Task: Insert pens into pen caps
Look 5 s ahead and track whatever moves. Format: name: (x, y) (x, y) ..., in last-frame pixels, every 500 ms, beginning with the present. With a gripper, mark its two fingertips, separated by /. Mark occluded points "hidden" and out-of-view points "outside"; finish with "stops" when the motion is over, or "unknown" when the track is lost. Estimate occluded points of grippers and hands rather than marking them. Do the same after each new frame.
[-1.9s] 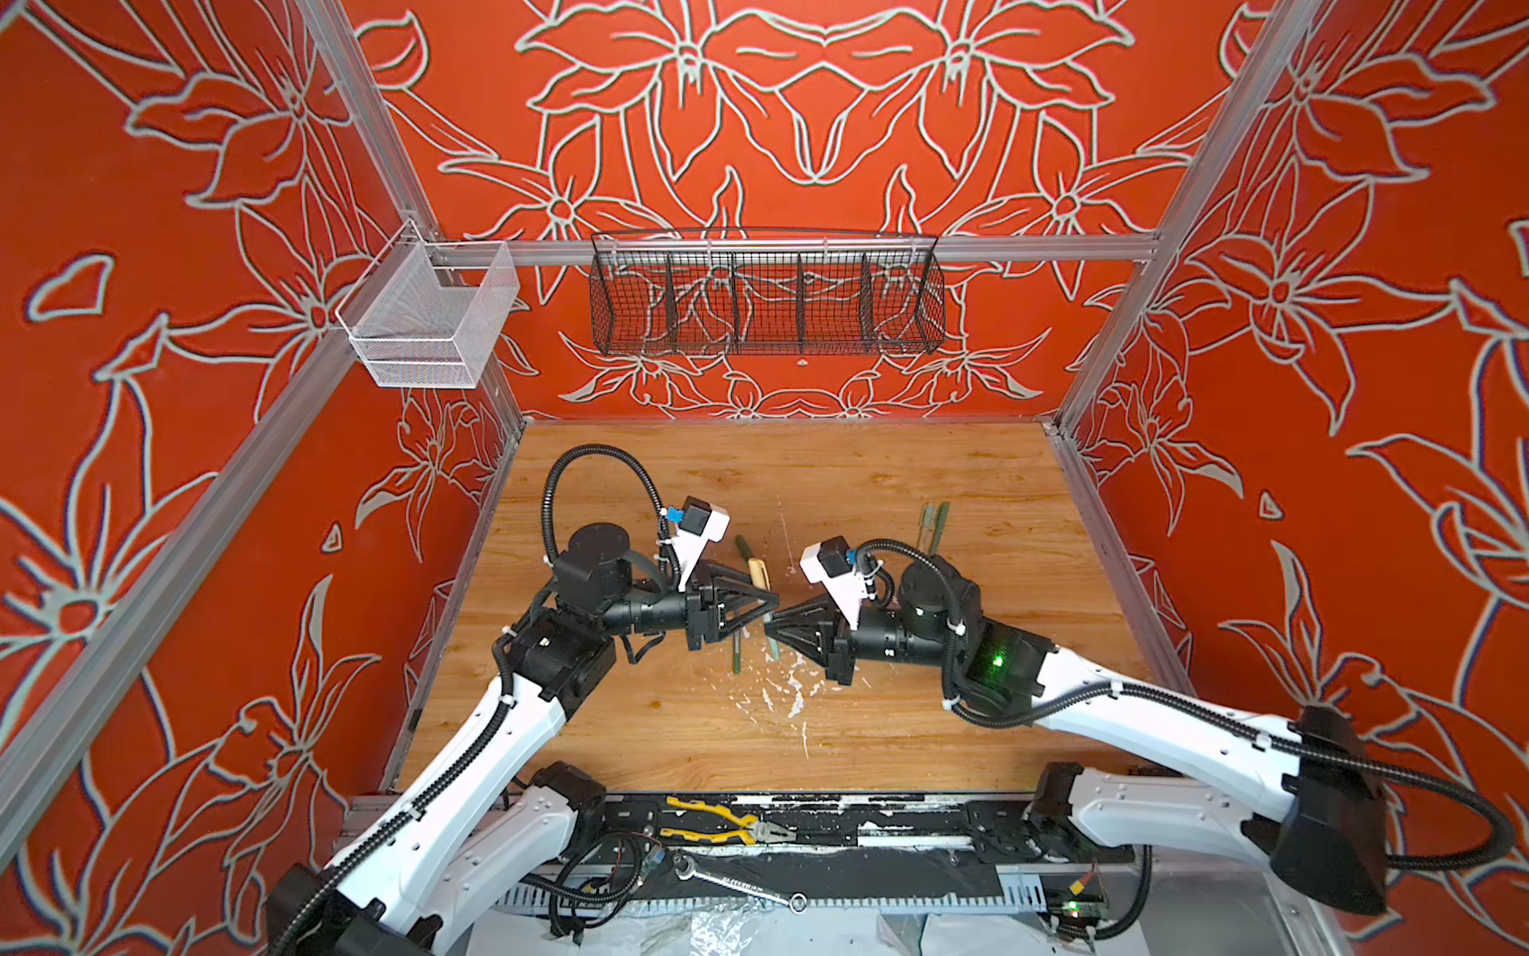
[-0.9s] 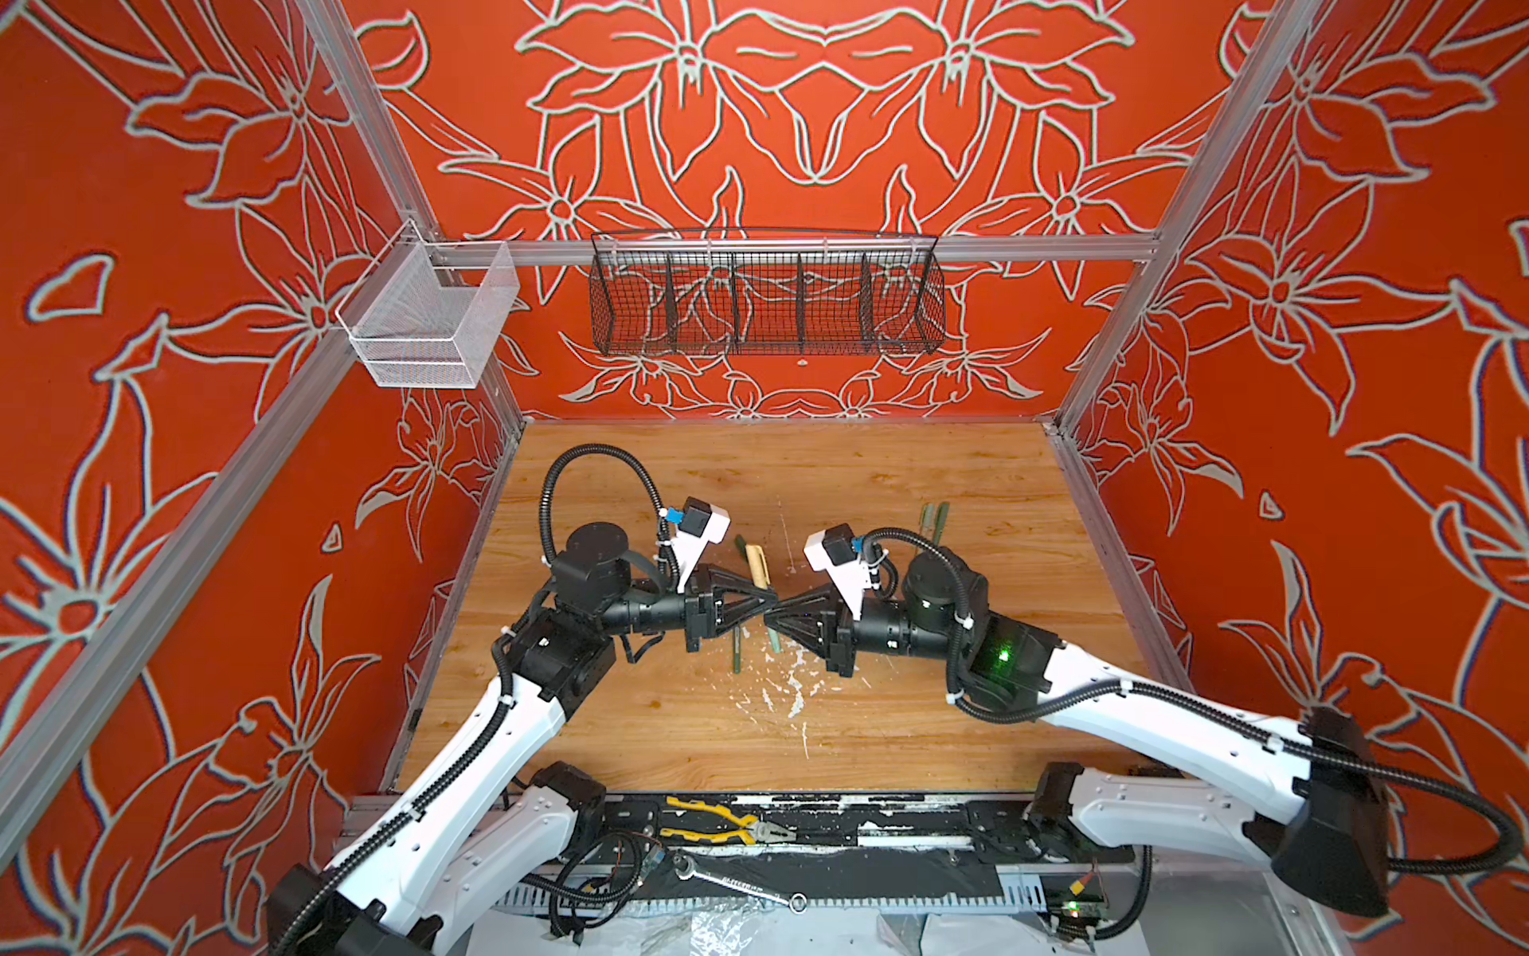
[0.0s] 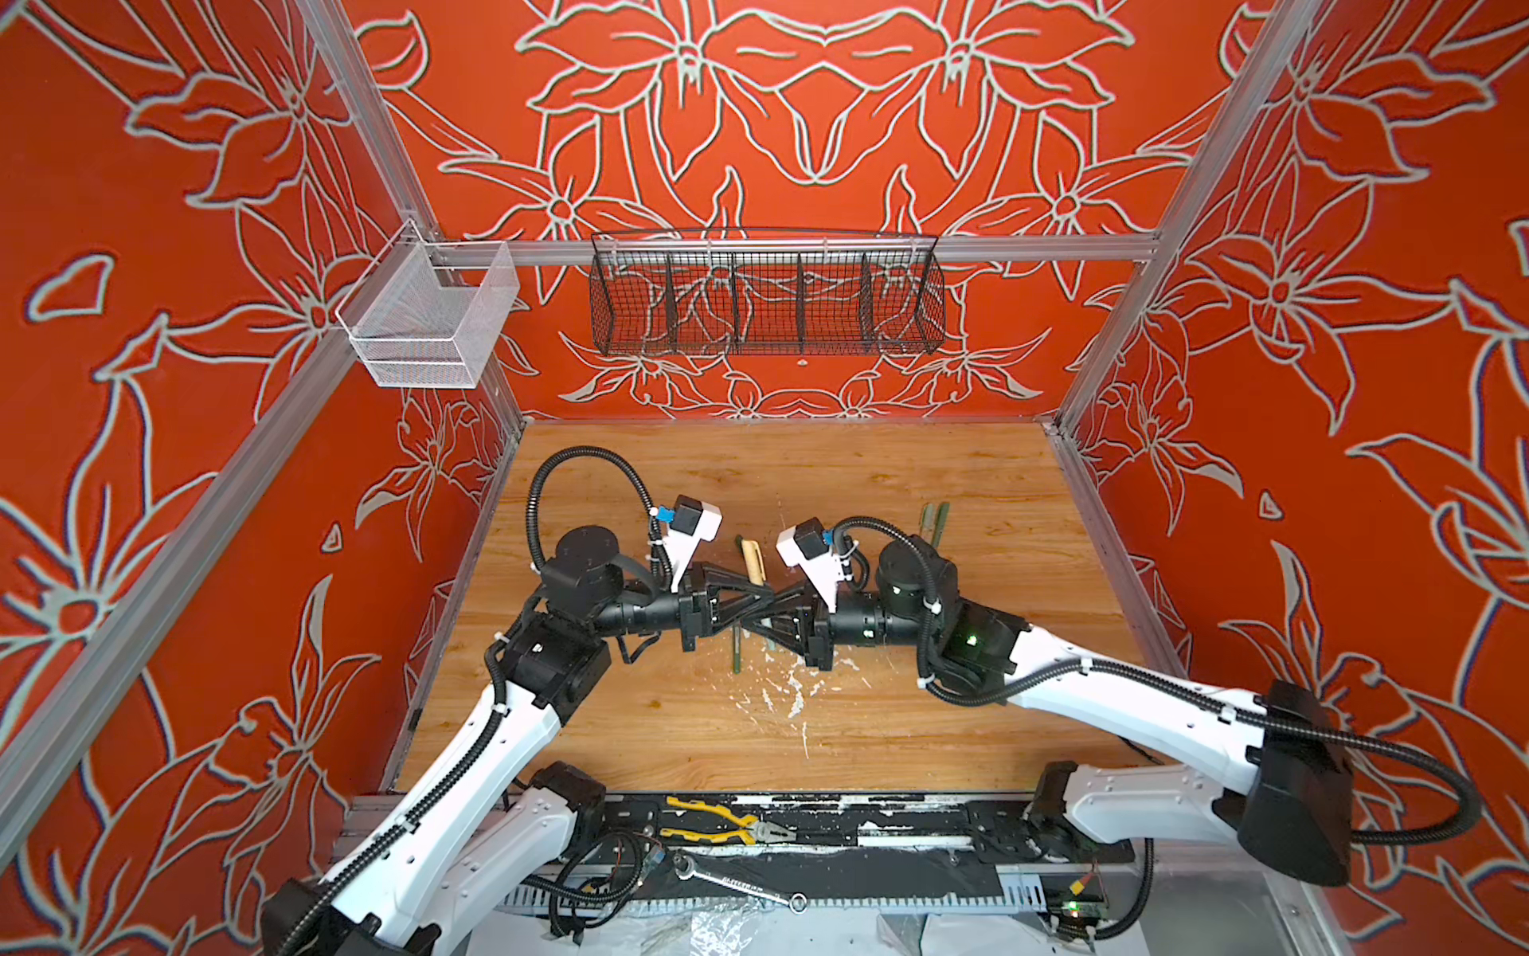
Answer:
beige pen: (760, 600) (761, 606) (764, 610) (769, 612) (774, 614) (777, 617) stops
beige pen cap: (753, 562) (754, 572) (757, 579) (762, 581) (767, 583) (771, 587) stops
right gripper: (743, 602)/(738, 624) (746, 622)/(744, 637) (750, 636)/(750, 646) (754, 638)/(754, 648) (759, 640)/(759, 650) (763, 643)/(763, 653) stops

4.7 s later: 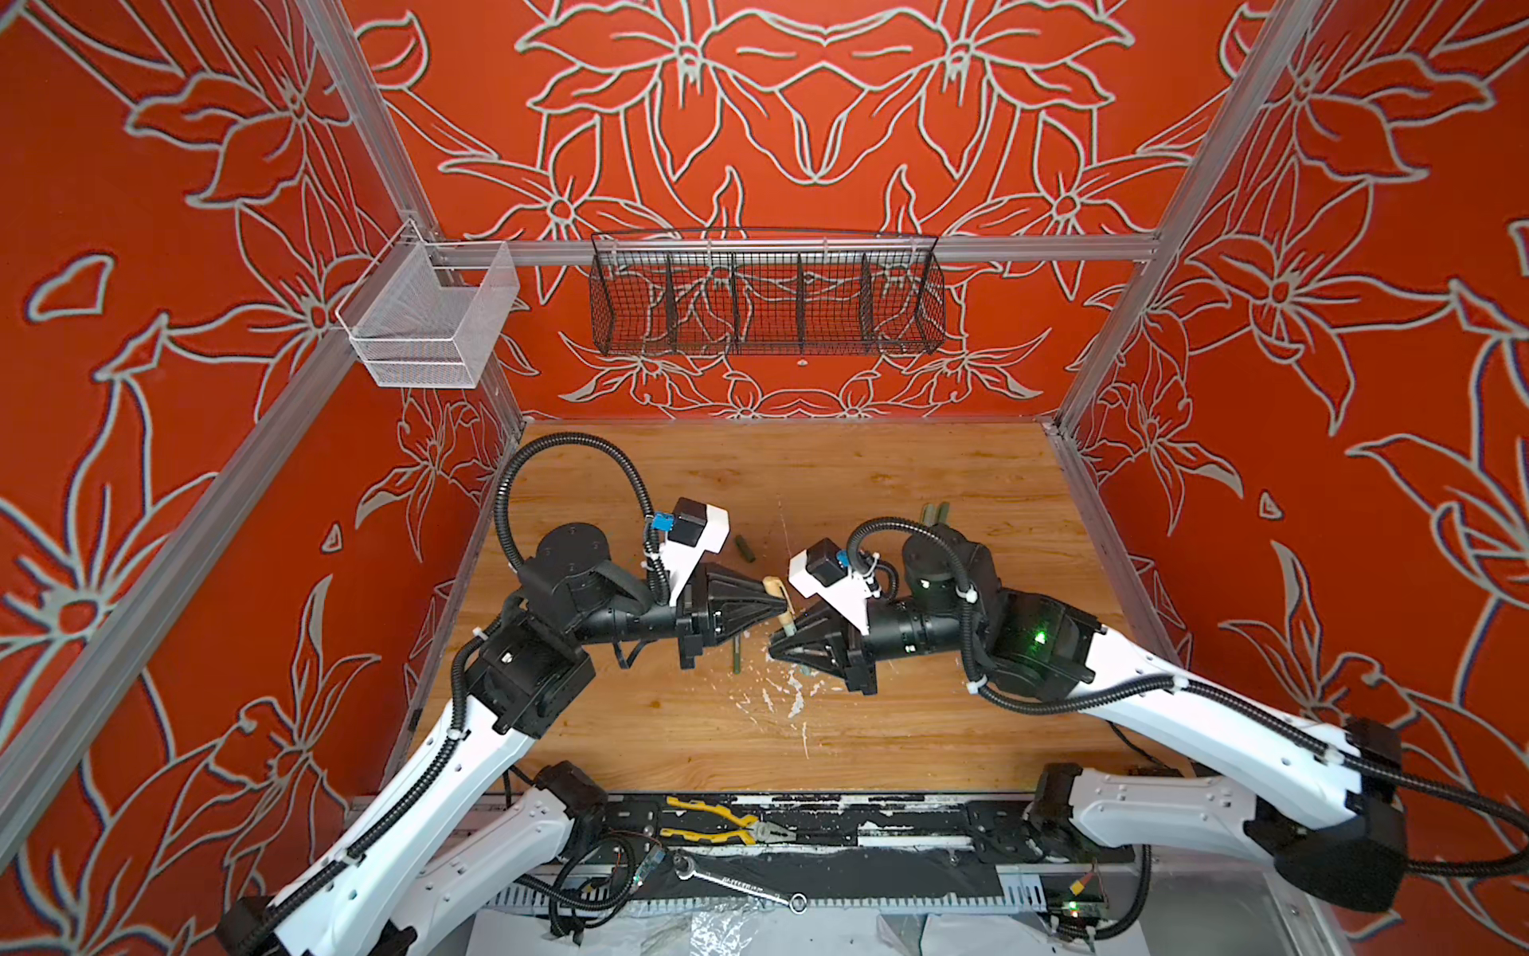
beige pen: (786, 619) (789, 621) (790, 617) (791, 614) (836, 554) (894, 537) (903, 518) (898, 519) stops
beige pen cap: (776, 593) (777, 594) (778, 590) (779, 586) (830, 519) (891, 502) hidden hidden hidden hidden (896, 509)
left gripper: (788, 600)/(788, 609) (791, 601)/(791, 611) (791, 598)/(791, 608) (791, 595)/(791, 605) (756, 596)/(768, 640) (739, 598)/(752, 646) (733, 600)/(748, 650) (733, 600)/(748, 650) (733, 599)/(748, 649) (719, 590)/(743, 635) (663, 572)/(715, 592)
right gripper: (769, 643)/(769, 652) (774, 642)/(774, 652) (775, 639)/(775, 648) (776, 636)/(776, 645) (809, 562)/(809, 571) (875, 537)/(876, 546) (895, 513)/(900, 519) (890, 516)/(899, 521) (887, 526)/(902, 532) (850, 535)/(876, 543) (767, 593)/(783, 606)

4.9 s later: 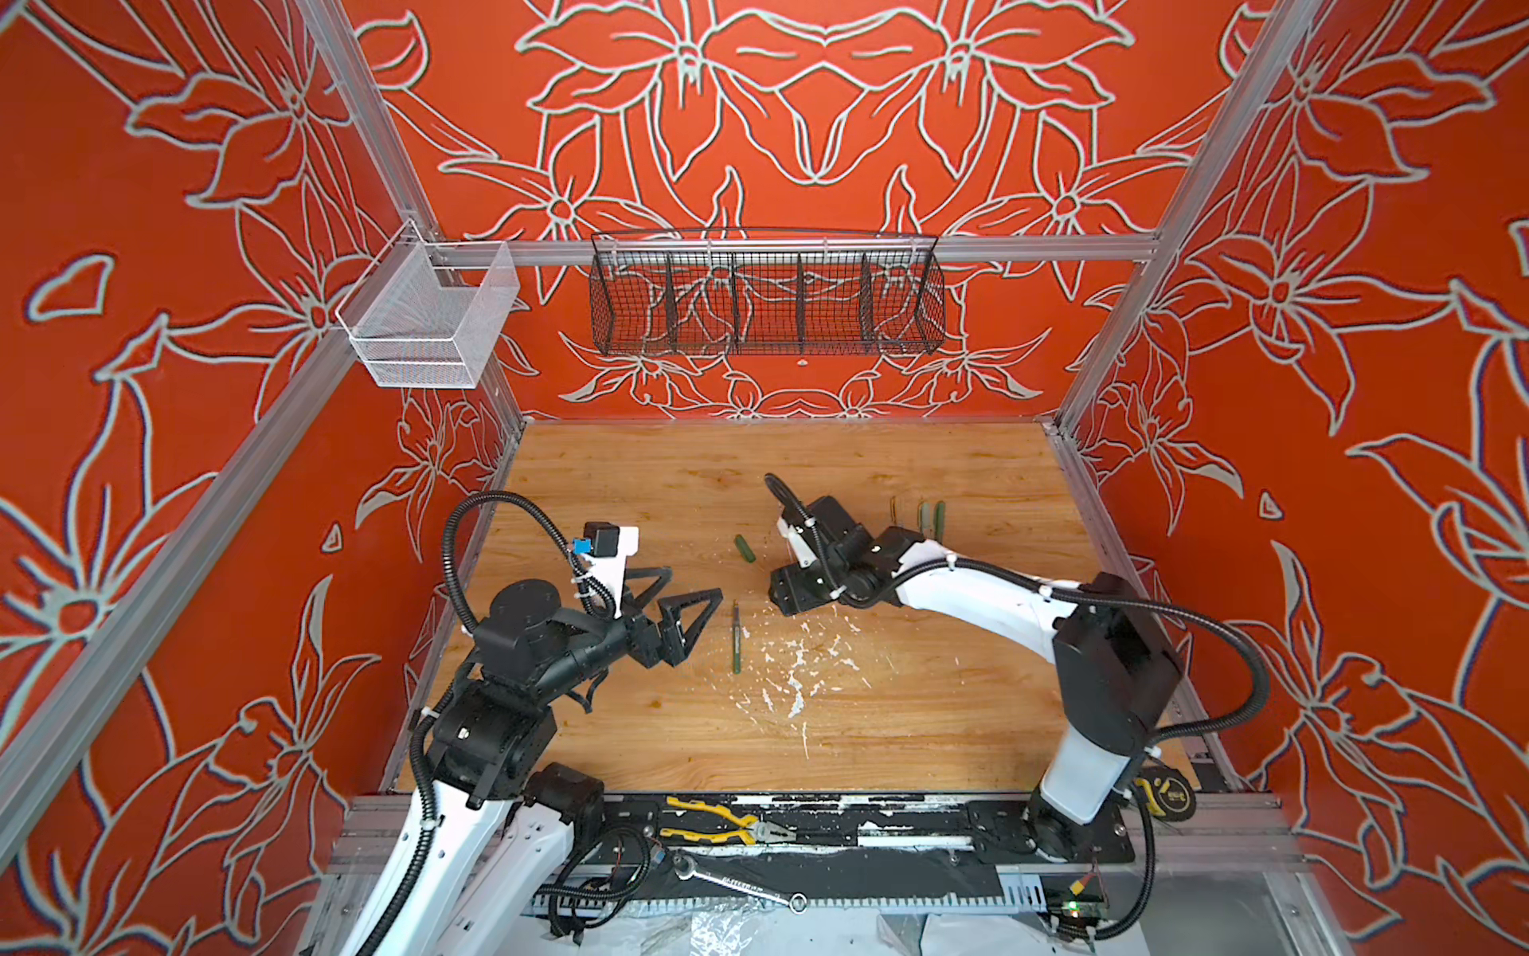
green pen cap: (743, 547) hidden (743, 547) hidden hidden hidden hidden hidden hidden (743, 557) (736, 583)
left gripper: (671, 571)/(722, 595) (628, 575)/(690, 579) (619, 576)/(683, 576) (619, 576)/(683, 574) (619, 575)/(683, 574) (619, 574)/(683, 574) (619, 574)/(683, 574) (619, 573)/(684, 573) (642, 577)/(692, 576) (695, 590)/(707, 588) (729, 578)/(743, 593)
right gripper: (772, 600)/(788, 612) (746, 564)/(762, 582) (739, 553)/(757, 568) (738, 556)/(752, 566) (737, 554)/(747, 564) (735, 552)/(742, 562) (733, 553)/(741, 563) (733, 558)/(741, 568) (737, 564)/(743, 573) (745, 569)/(750, 576) (743, 595)/(745, 602)

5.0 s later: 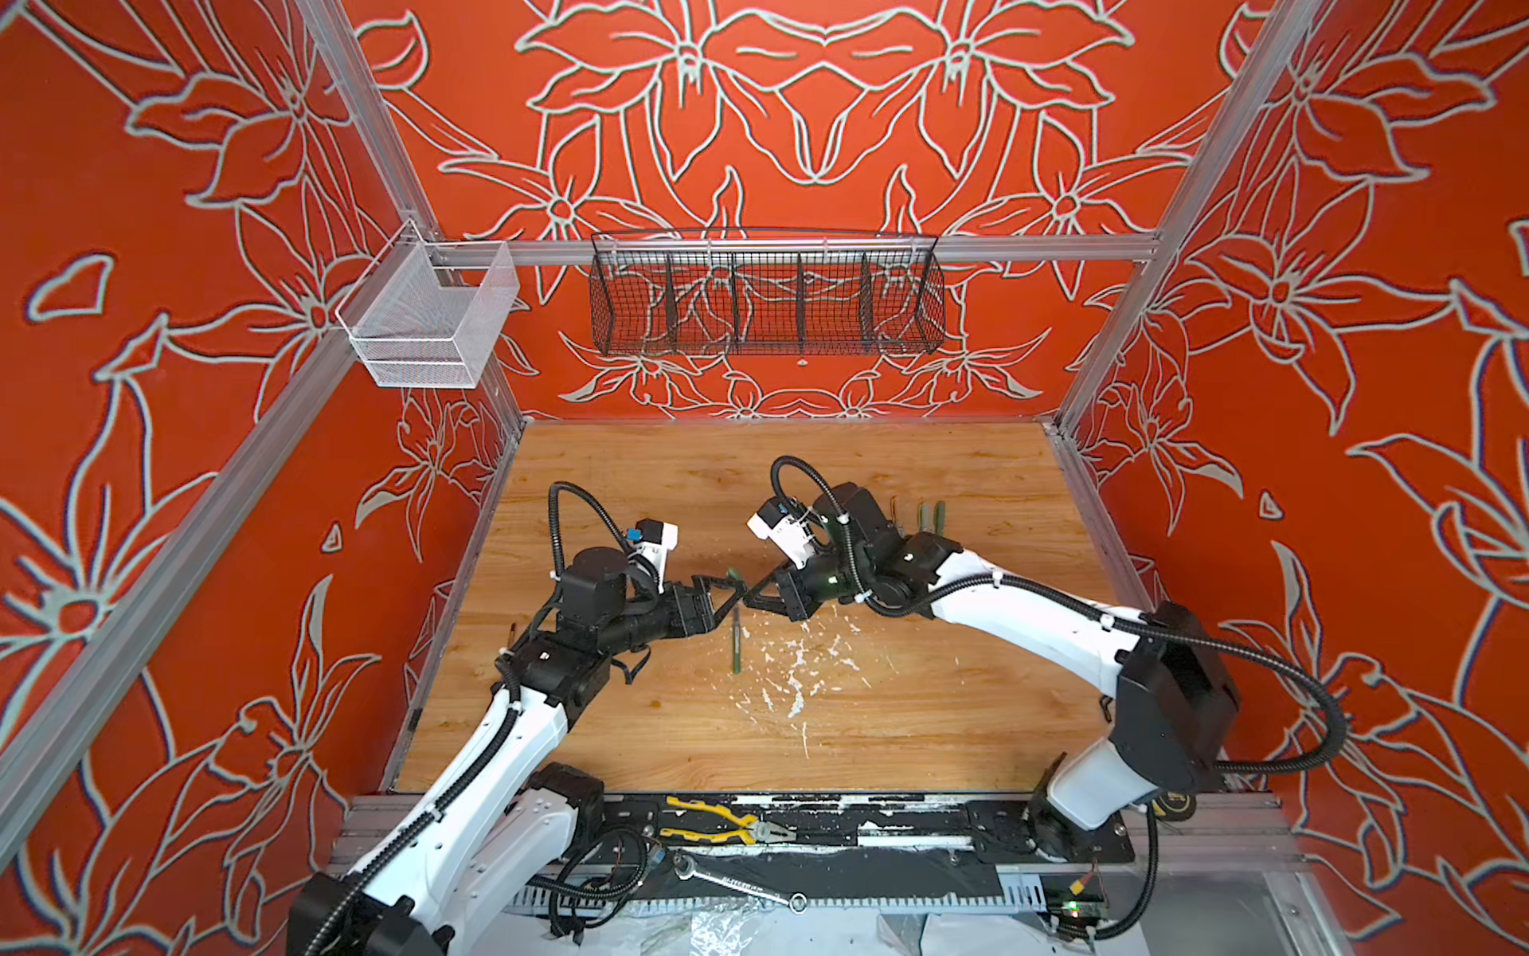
green pen: (736, 636) (736, 636) (736, 636) (736, 636) hidden (736, 636) (740, 640) (750, 651) (758, 659) stops
left gripper: (729, 578)/(743, 593) (741, 576)/(743, 586) (729, 574)/(731, 583) (650, 566)/(657, 569) (628, 578)/(637, 579) (627, 581)/(636, 581) (649, 580)/(657, 582) (700, 578)/(705, 584) (741, 576)/(744, 586) stops
right gripper: (743, 595)/(745, 602) (731, 593)/(731, 609) (724, 595)/(724, 612) (722, 624)/(743, 641) (722, 654)/(743, 668) (719, 656)/(732, 665) (726, 657)/(735, 665) (745, 664)/(750, 671) (760, 669)/(763, 676) stops

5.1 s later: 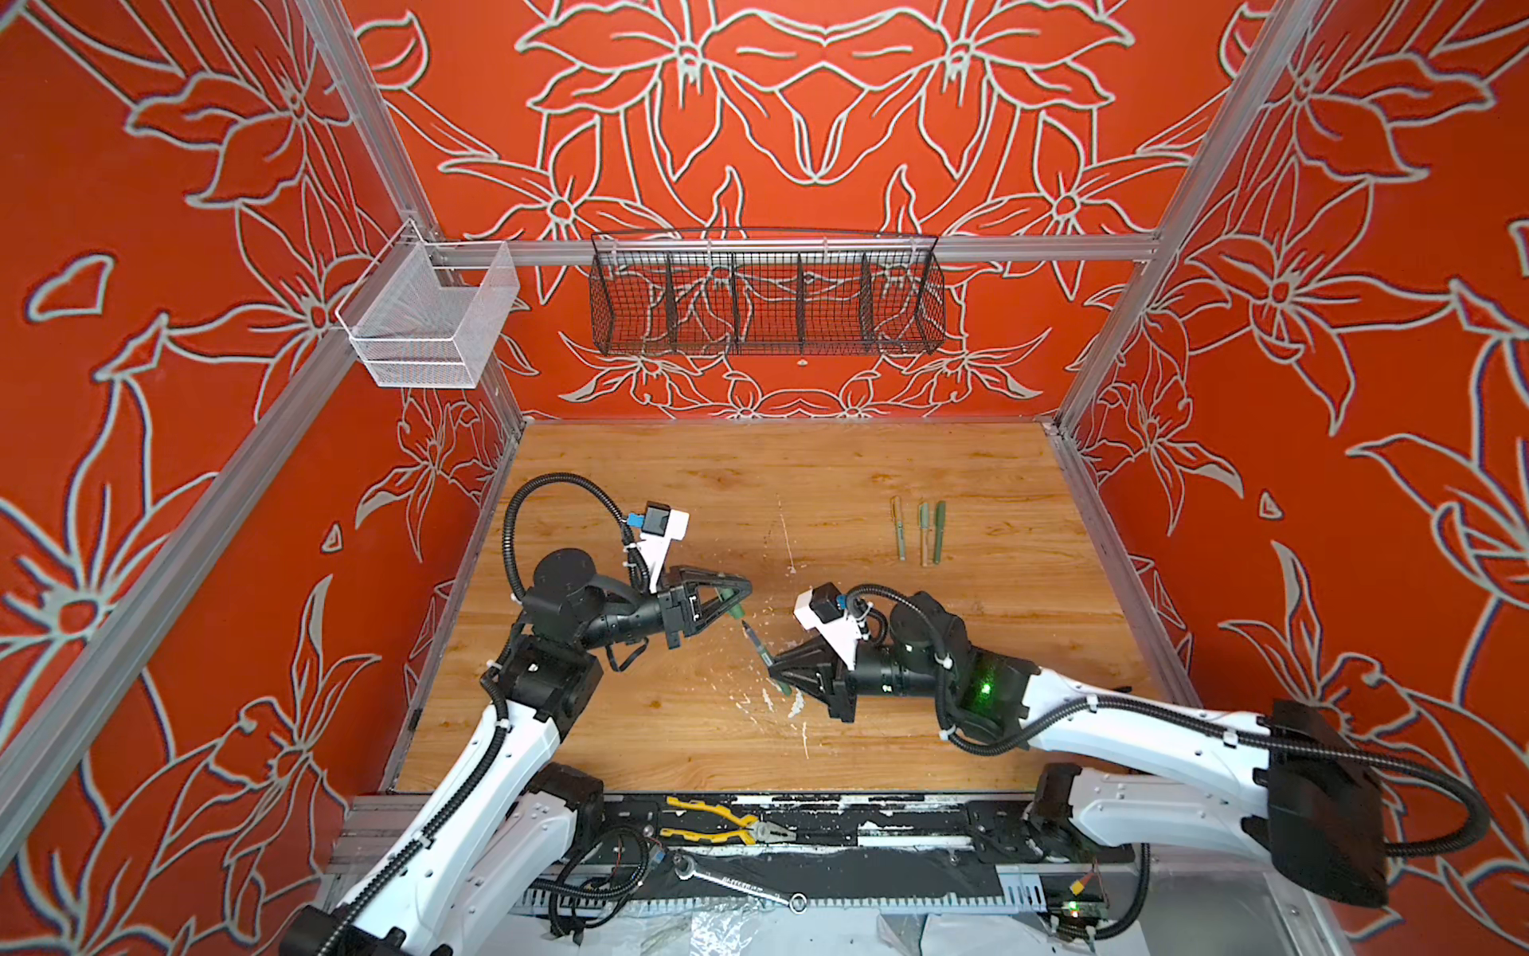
green pen: (762, 652) (762, 650) (760, 647) (759, 644) (756, 634) (757, 627) (764, 624) (770, 622) (772, 607) stops
green pen cap: (733, 602) (733, 602) (733, 600) (734, 600) (738, 599) (745, 597) (757, 597) (763, 596) (762, 575) (756, 564) (749, 568)
left gripper: (750, 581)/(750, 590) (750, 581)/(750, 590) (753, 578)/(753, 588) (753, 578)/(753, 588) (757, 578)/(757, 587) (762, 577)/(762, 586) (774, 578)/(774, 588) (782, 577)/(782, 588) (775, 579)/(786, 608) (770, 586)/(783, 617) (771, 596)/(774, 609)
right gripper: (767, 664)/(769, 674) (769, 664)/(772, 674) (767, 660)/(769, 669) (764, 658)/(767, 668) (760, 649)/(763, 658) (759, 643)/(761, 652) (764, 638)/(767, 648) (770, 635)/(772, 645) (769, 613)/(771, 623) stops

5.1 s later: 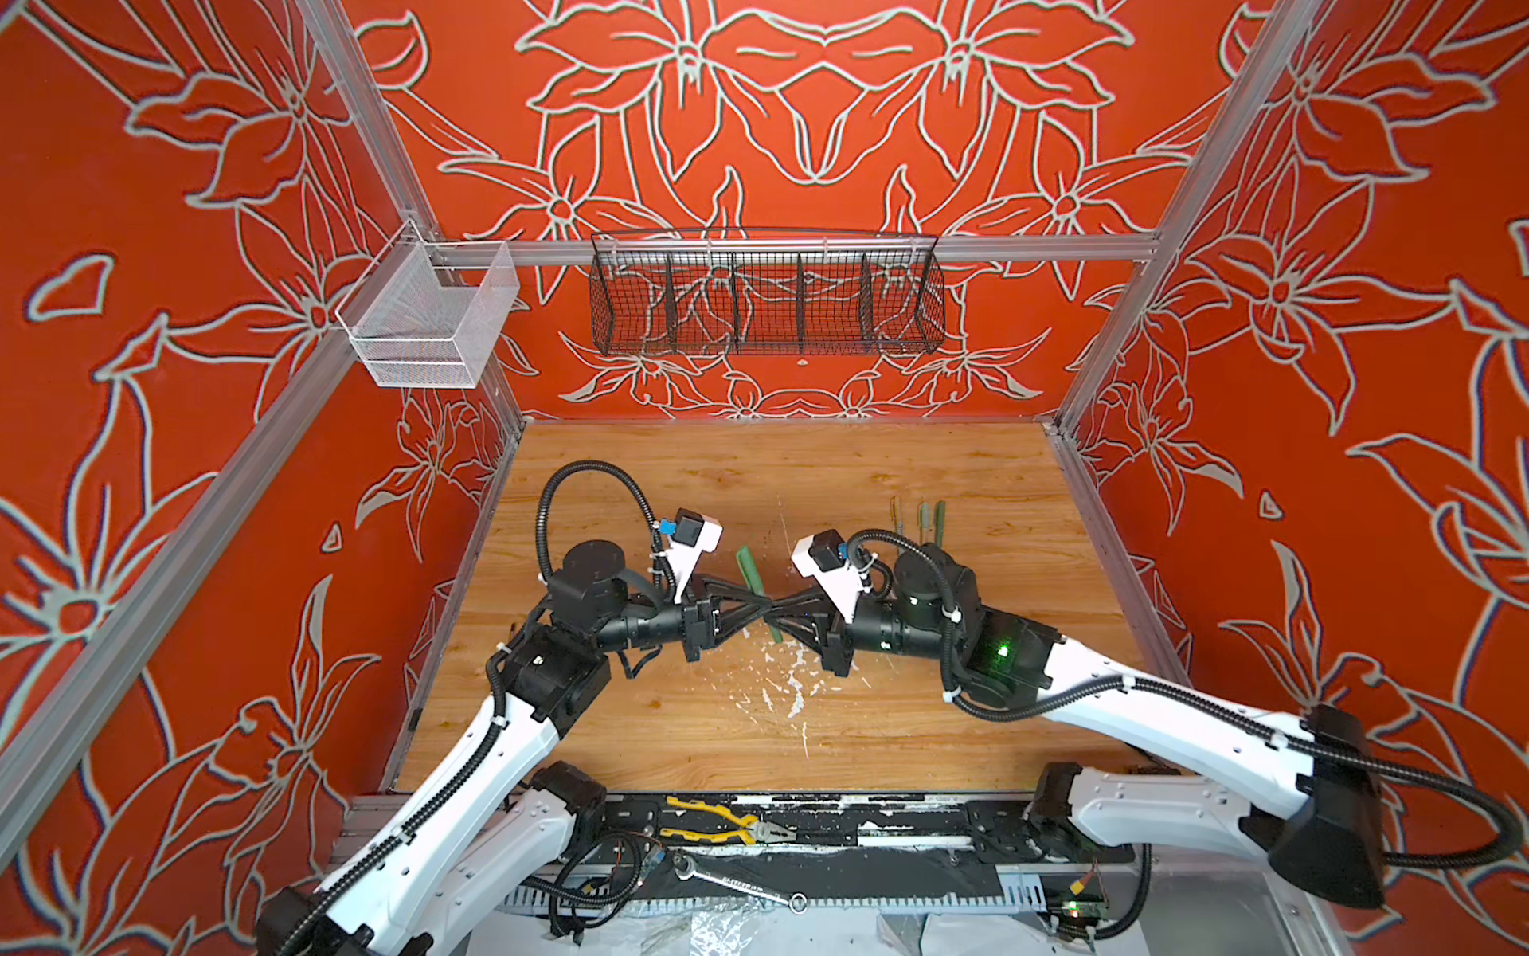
green pen: (762, 600) (757, 593) (757, 591) (759, 589) (762, 588) (764, 593) (767, 593) (772, 593) (778, 596) (787, 600) (793, 600)
left gripper: (772, 597)/(772, 607) (769, 595)/(769, 605) (767, 591)/(767, 601) (755, 578)/(765, 602) (741, 562)/(762, 605) (748, 550)/(767, 576) (767, 564)/(769, 576) (769, 574)/(769, 583) (775, 576)/(775, 585) (785, 579)/(785, 589) (791, 581)/(791, 590)
right gripper: (760, 607)/(762, 617) (750, 600)/(745, 626) (736, 600)/(732, 626) (732, 605)/(730, 626) (731, 612)/(731, 626) (738, 624)/(738, 633) (741, 624)/(741, 633) (745, 629)/(745, 638) (749, 630)/(750, 640) (760, 633)/(761, 643) (767, 633)/(767, 643)

